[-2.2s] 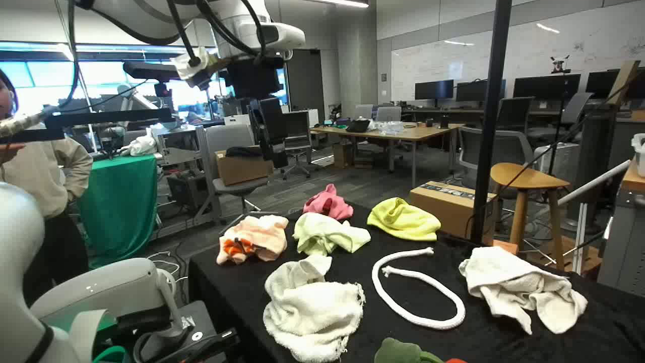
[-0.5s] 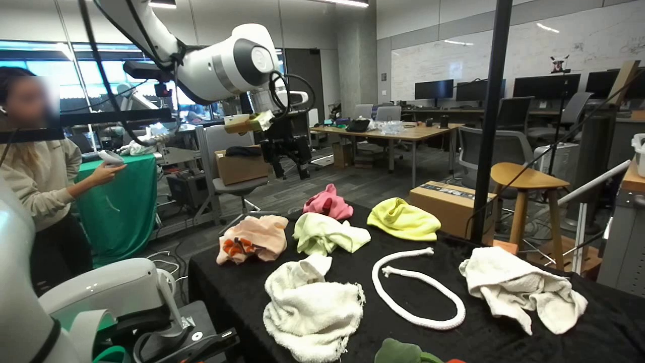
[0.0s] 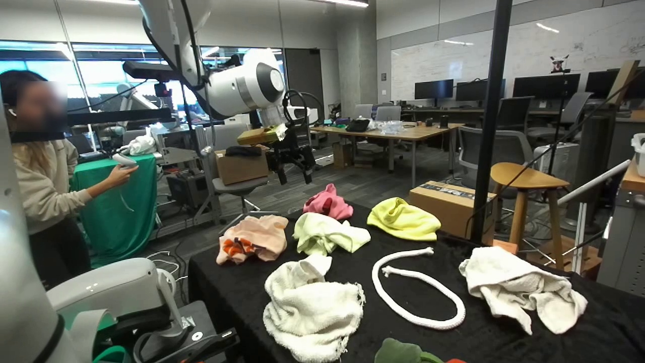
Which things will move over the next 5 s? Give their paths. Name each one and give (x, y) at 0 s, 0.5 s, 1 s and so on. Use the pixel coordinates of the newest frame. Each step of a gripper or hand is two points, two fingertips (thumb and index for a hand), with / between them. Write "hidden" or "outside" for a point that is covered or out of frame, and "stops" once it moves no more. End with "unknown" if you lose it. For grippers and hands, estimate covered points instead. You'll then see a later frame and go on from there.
operator's hand: (124, 164)/(138, 167) (132, 167)/(145, 169) (137, 169)/(150, 170) (140, 175)/(153, 176) (142, 181)/(154, 183) (142, 185)/(153, 188) (140, 186)/(151, 189) (138, 185)/(148, 190) (126, 170)/(137, 175) (97, 151)/(109, 155) (60, 148)/(74, 152)
gripper: (309, 182)/(286, 183) (309, 183)/(287, 185) (310, 182)/(289, 185) (316, 184)/(296, 187) (327, 186)/(309, 190) (333, 194)/(316, 197) (334, 197)/(319, 200) (331, 201)/(326, 202) (329, 204)/(328, 204) (344, 176)/(343, 176) (374, 139)/(372, 140)

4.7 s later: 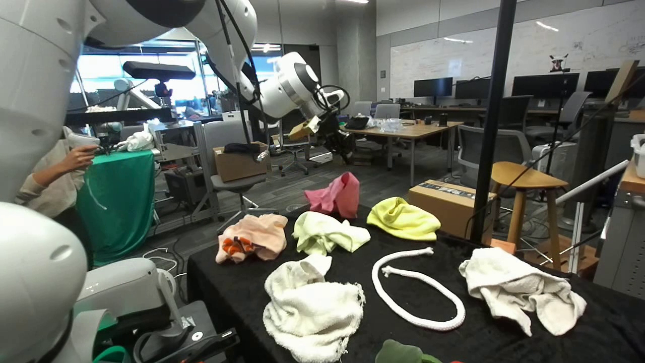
frayed white towel: (312, 309) (312, 309) (312, 309) (312, 309) (312, 309) (312, 309) (311, 311) (311, 311) (311, 306) (317, 280) (324, 238)
operator's hand: (86, 145)/(98, 148) (47, 149)/(62, 154) (31, 171)/(45, 178) (23, 197)/(35, 205) (37, 211)/(51, 219) (44, 220)/(60, 228) (43, 225)/(54, 232) (40, 220)/(51, 227) (35, 200)/(51, 204) (44, 174)/(62, 176) (71, 156)/(88, 158)
gripper: (352, 163)/(351, 163) (385, 130)/(384, 130) (394, 159)/(390, 160) (352, 235)/(349, 226) (326, 262)/(321, 247) (321, 282)/(309, 264) (312, 306)/(298, 286) (307, 305)/(300, 295) (305, 288)/(304, 287) (311, 245)/(310, 244) (319, 192)/(318, 191)

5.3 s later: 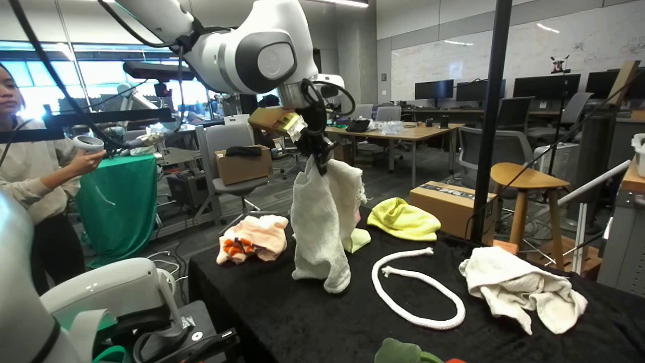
frayed white towel: (326, 217) (333, 202) (339, 191) (344, 192) (349, 203) (350, 221) stops
operator's hand: (89, 151)/(105, 153) (111, 146)/(124, 149) (128, 144)/(139, 148) (135, 152)/(146, 154) (137, 160)/(148, 161) (122, 163)/(137, 165) (86, 178)/(102, 182) (38, 198)/(54, 203) (29, 211)/(40, 218) outside outside
gripper: (322, 173)/(321, 172) (330, 146)/(329, 146) (341, 135)/(340, 135) (344, 134)/(343, 134) (353, 147)/(353, 147) (355, 156)/(349, 155) (362, 165)/(350, 163) (380, 200)/(368, 196) (403, 247)/(390, 233) (416, 285)/(403, 261) (428, 307)/(411, 279)

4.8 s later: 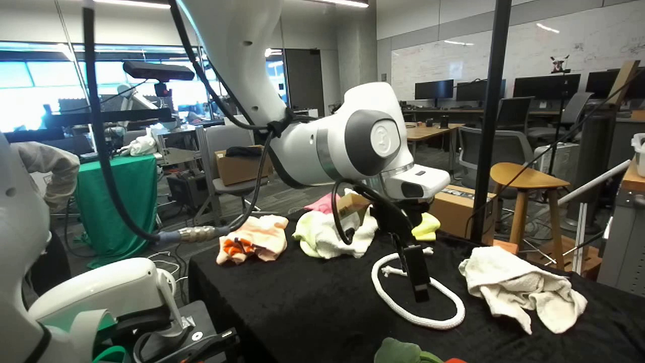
gripper: (424, 298)/(409, 271) (431, 319)/(411, 289) (446, 328)/(423, 298) (452, 333)/(433, 300) (454, 336)/(435, 301) (456, 331)/(437, 297) (454, 327)/(434, 294) (453, 332)/(434, 298) (456, 334)/(438, 299) stops

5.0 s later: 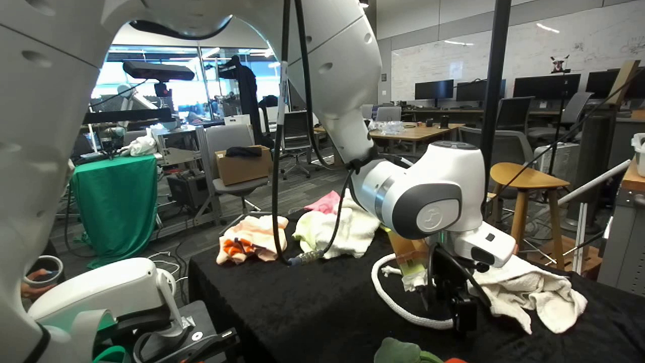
white rope: (416, 288) (416, 287) (416, 285) (414, 282) (410, 277) (405, 272) (400, 260) (395, 242) (388, 225) (368, 215) (349, 205)
operator's hand: (42, 272)/(55, 285) (46, 265)/(60, 277) (50, 258)/(64, 268) (54, 250)/(68, 259) (57, 241)/(73, 248) (60, 231)/(77, 238) (64, 212)/(82, 217) (69, 184)/(87, 187) (76, 159)/(94, 160) (92, 156)/(108, 158) (108, 153)/(123, 155)
gripper: (459, 335)/(441, 300) (460, 326)/(453, 313) (461, 324)/(455, 313) (457, 316)/(450, 306) (442, 300)/(439, 296) (435, 285)/(433, 283) (431, 267)/(429, 266) (417, 235)/(416, 234) (394, 186)/(393, 185) (361, 149)/(359, 149) (339, 140)/(338, 140)

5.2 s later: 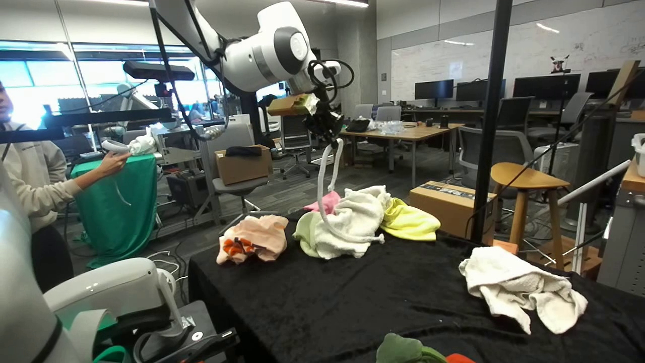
white rope: (341, 201) (341, 219) stops
operator's hand: (115, 151)/(129, 154) (115, 156)/(135, 159) (100, 172)/(122, 176) (86, 200)/(110, 205) (72, 227)/(97, 234) (76, 250)/(104, 253) (85, 266)/(108, 270) outside outside outside outside
gripper: (335, 146)/(334, 146) (343, 155)/(331, 156) (366, 156)/(341, 159) (414, 172)/(385, 173) (472, 208)/(435, 203) (496, 251)/(453, 240) (509, 273)/(463, 259) (526, 276)/(480, 260) (539, 270)/(493, 256) (532, 279)/(487, 263) (521, 286)/(487, 274)

